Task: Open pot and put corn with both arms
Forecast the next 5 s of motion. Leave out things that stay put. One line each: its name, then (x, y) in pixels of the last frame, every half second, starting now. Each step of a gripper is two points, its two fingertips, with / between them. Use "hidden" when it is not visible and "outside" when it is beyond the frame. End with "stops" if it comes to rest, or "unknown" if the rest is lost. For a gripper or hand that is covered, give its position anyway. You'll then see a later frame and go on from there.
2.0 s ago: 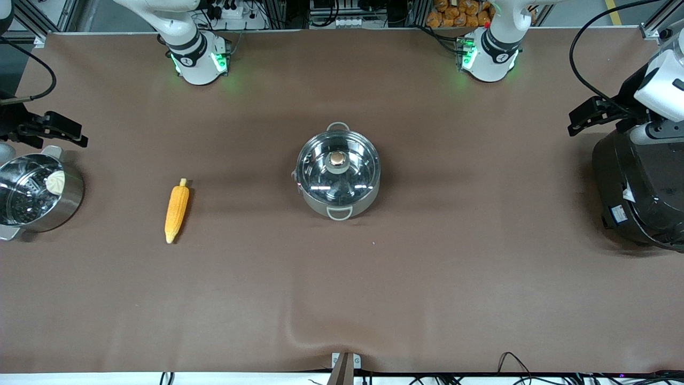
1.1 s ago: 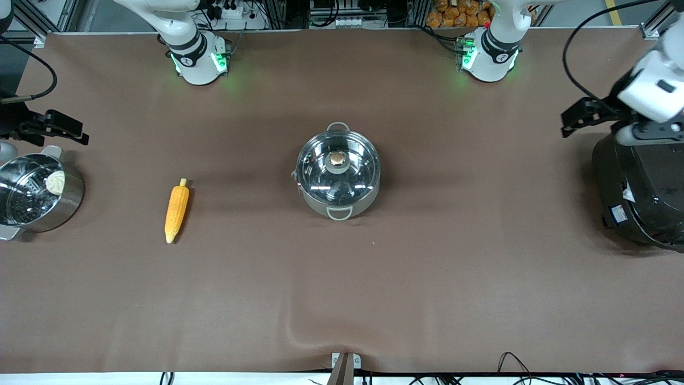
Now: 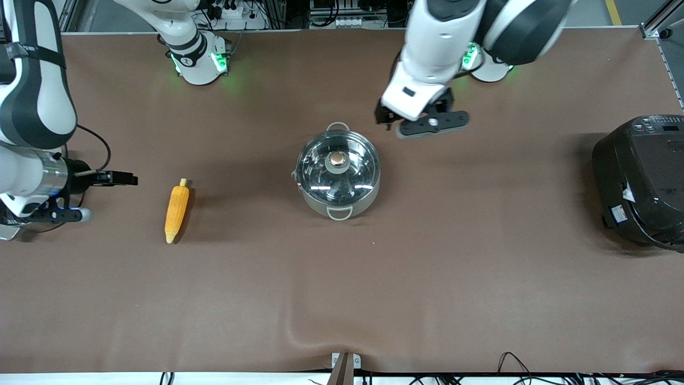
yellow corn cob: (176, 211) (176, 211) (176, 211) (176, 211) (177, 211) (180, 210) (185, 210) (191, 209) (215, 204) (281, 188) (329, 176)
glass pot lid with knob: (338, 167) (338, 167) (338, 167) (338, 167) (338, 167) (343, 165) (356, 162) (368, 159) (404, 157) (478, 163) (494, 174)
robot's left gripper: (387, 127)/(426, 120) (341, 139)/(375, 131) (328, 152)/(360, 144) (324, 159)/(350, 153) (326, 164)/(351, 157) (325, 162)/(347, 157) (328, 162)/(344, 158) (326, 155)/(343, 150) (392, 147)/(411, 140) (480, 153)/(500, 149) (487, 171)/(504, 167)
robot's right gripper: (104, 182)/(136, 181) (135, 208)/(166, 206) (152, 218)/(181, 215) (155, 211)/(183, 207) (163, 207)/(190, 205) (158, 206)/(184, 203) (167, 206)/(180, 204) (166, 211)/(178, 208) (200, 201)/(211, 196) (273, 173)/(284, 168) (313, 167)/(324, 160)

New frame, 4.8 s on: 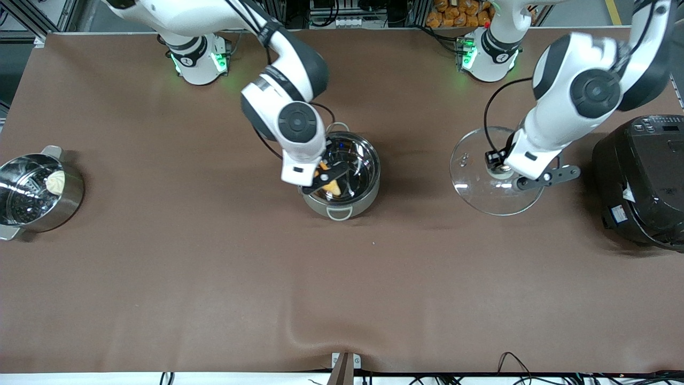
glass pot lid with knob: (497, 171) (487, 179) (488, 182) (488, 185) stops
robot's left gripper: (493, 166)/(511, 162) (483, 176)/(498, 172) (486, 178)/(500, 174) (485, 182)/(499, 178) (486, 184)/(500, 181) (491, 193)/(517, 186) (528, 198)/(561, 189) (570, 180)/(612, 175) (600, 161)/(647, 155) (599, 146)/(647, 141) (582, 140)/(630, 138)
robot's right gripper: (304, 166)/(315, 159) (324, 168)/(333, 161) (325, 172)/(334, 165) (318, 178)/(341, 161) (276, 180)/(306, 164) (186, 197)/(224, 187) (84, 176)/(125, 170) (48, 142)/(91, 139) (45, 130)/(87, 128) stops

